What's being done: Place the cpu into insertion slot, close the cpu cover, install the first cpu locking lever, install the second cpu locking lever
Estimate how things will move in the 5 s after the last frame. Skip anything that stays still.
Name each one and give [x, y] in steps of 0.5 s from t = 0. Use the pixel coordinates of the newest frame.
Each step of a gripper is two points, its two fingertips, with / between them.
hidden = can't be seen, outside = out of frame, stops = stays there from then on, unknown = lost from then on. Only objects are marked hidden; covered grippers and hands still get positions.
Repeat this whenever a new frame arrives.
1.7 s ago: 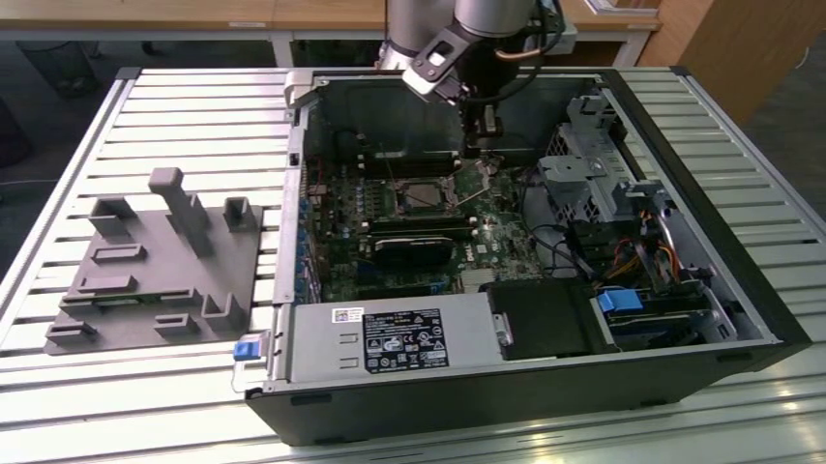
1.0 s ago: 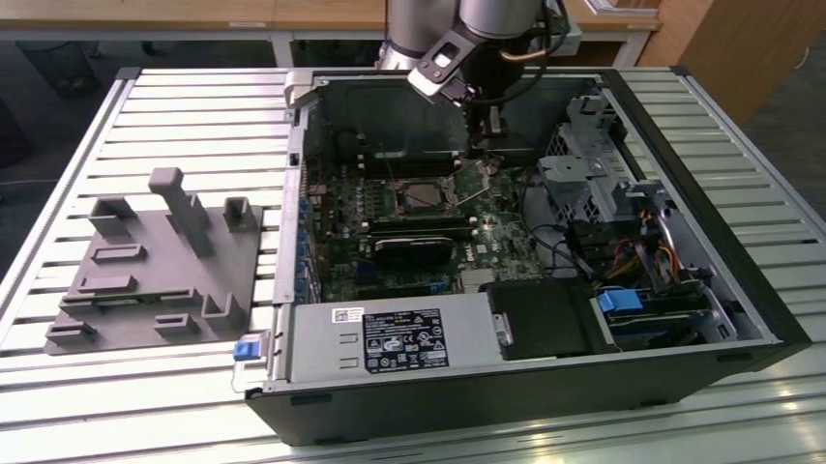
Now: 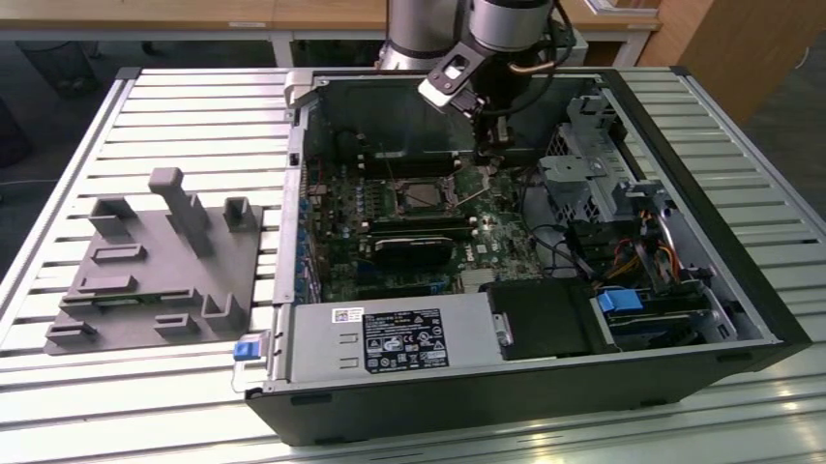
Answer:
gripper: [479, 175]/[479, 175] [481, 177]/[481, 177] [483, 177]/[483, 177] [485, 178]/[485, 177] [490, 178]/[490, 178] [494, 179]/[494, 178] [497, 179]/[497, 179] stops

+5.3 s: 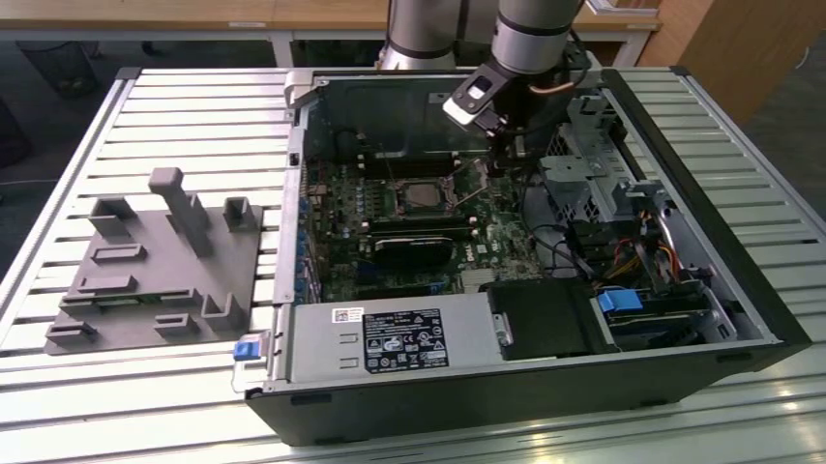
gripper: [494, 185]/[494, 185] [493, 185]/[493, 185] [492, 185]/[492, 185] [491, 185]/[491, 185] [489, 186]/[489, 185] [487, 186]/[487, 185] [484, 185]/[484, 185] [481, 186]/[481, 185] [478, 186]/[478, 186] [475, 186]/[475, 186] [471, 186]/[471, 186]

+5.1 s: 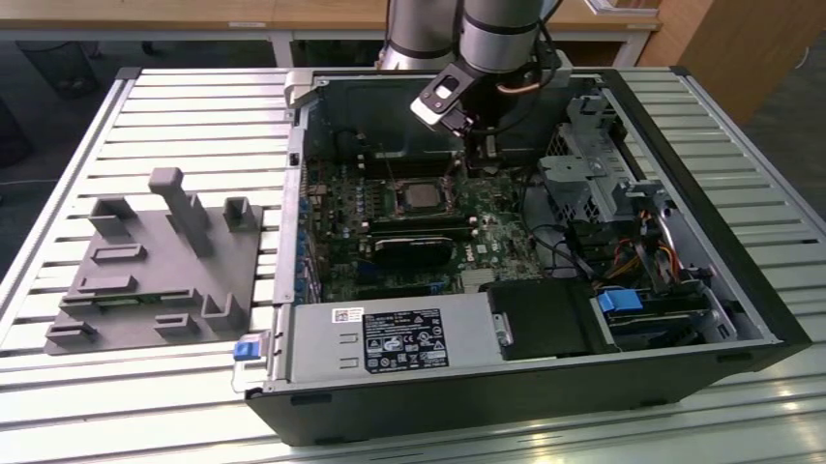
metal CPU socket cover: [453, 177] [450, 177] [446, 177] [443, 177] [438, 179] [426, 189] stops
gripper: [470, 186]/[470, 186] [467, 187]/[467, 186] [463, 187]/[462, 187] [458, 187]/[458, 187] [453, 188]/[453, 187] [447, 188]/[447, 188] [444, 191]/[444, 190] [442, 194]/[442, 194] [436, 195]/[436, 195] [432, 196]/[432, 195] [429, 196]/[429, 196]

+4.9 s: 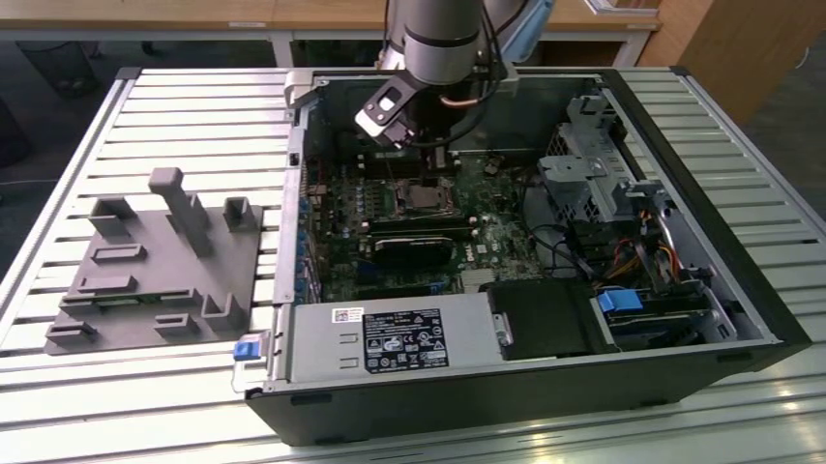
gripper: [429, 196]/[429, 196] [427, 197]/[427, 197] [423, 199]/[423, 198] [420, 201]/[420, 200] [417, 203]/[417, 203] [415, 205]/[415, 205] [415, 207]/[415, 207] [415, 208]/[414, 208] [416, 208]/[416, 208] [416, 202]/[416, 202] [418, 201]/[418, 201]

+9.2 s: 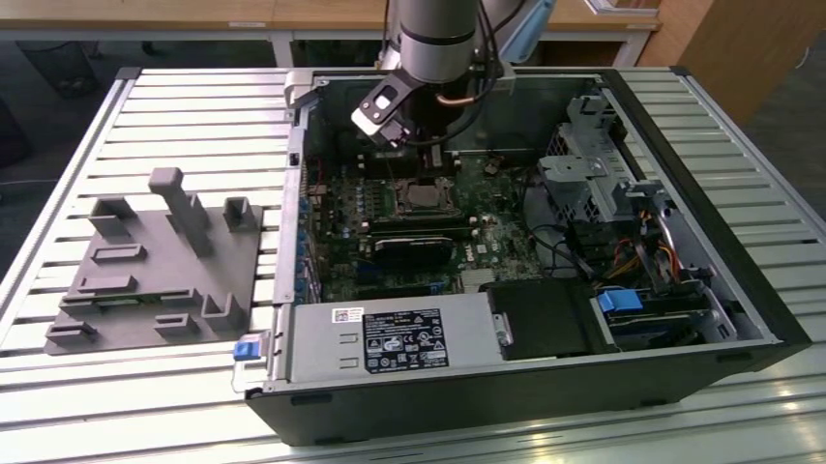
gripper: [427, 195]/[427, 194] [427, 192]/[427, 192] [427, 190]/[427, 190] [427, 187]/[427, 187] [428, 185]/[427, 184] [428, 181]/[428, 181] [428, 177]/[428, 176] stops

